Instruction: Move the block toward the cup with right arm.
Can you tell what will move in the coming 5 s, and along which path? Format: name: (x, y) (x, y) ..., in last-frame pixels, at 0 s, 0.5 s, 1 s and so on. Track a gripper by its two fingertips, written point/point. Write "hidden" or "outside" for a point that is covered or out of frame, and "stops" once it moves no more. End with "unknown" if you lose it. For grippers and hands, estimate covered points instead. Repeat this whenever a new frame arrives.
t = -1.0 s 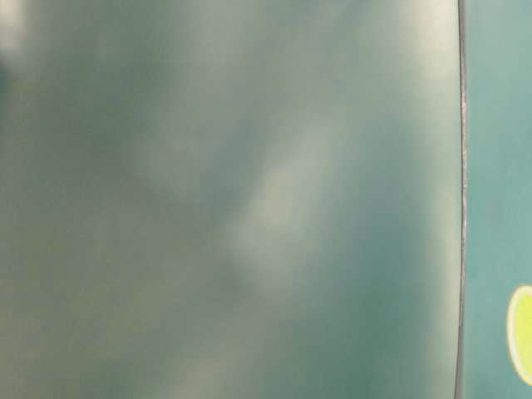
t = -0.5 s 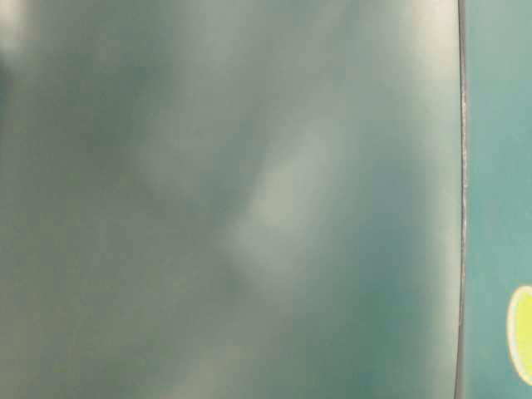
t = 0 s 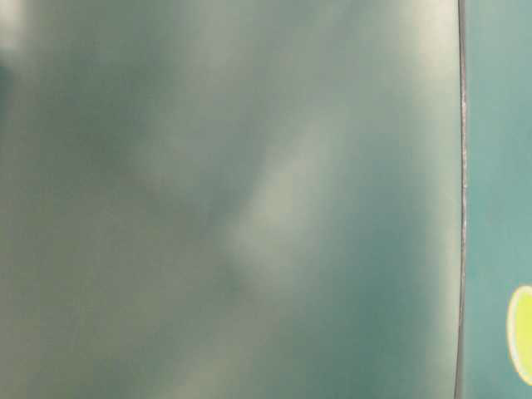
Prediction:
orange block: hidden hidden hidden hidden hidden hidden hidden hidden (459, 44) (414, 147) (404, 252)
black robot gripper: outside outside outside outside outside outside outside outside (473, 54)/(470, 42) (427, 171)/(425, 149) (417, 278)/(416, 252)

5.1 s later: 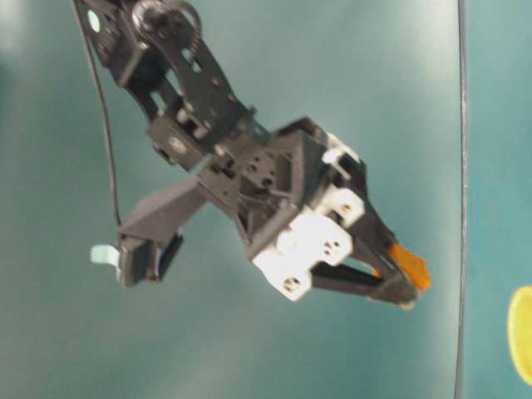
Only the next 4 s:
orange block: (402, 273) (421, 320) (425, 335) stops
black robot gripper: (415, 299)/(414, 273) (434, 347)/(432, 318) (437, 363)/(436, 332) stops

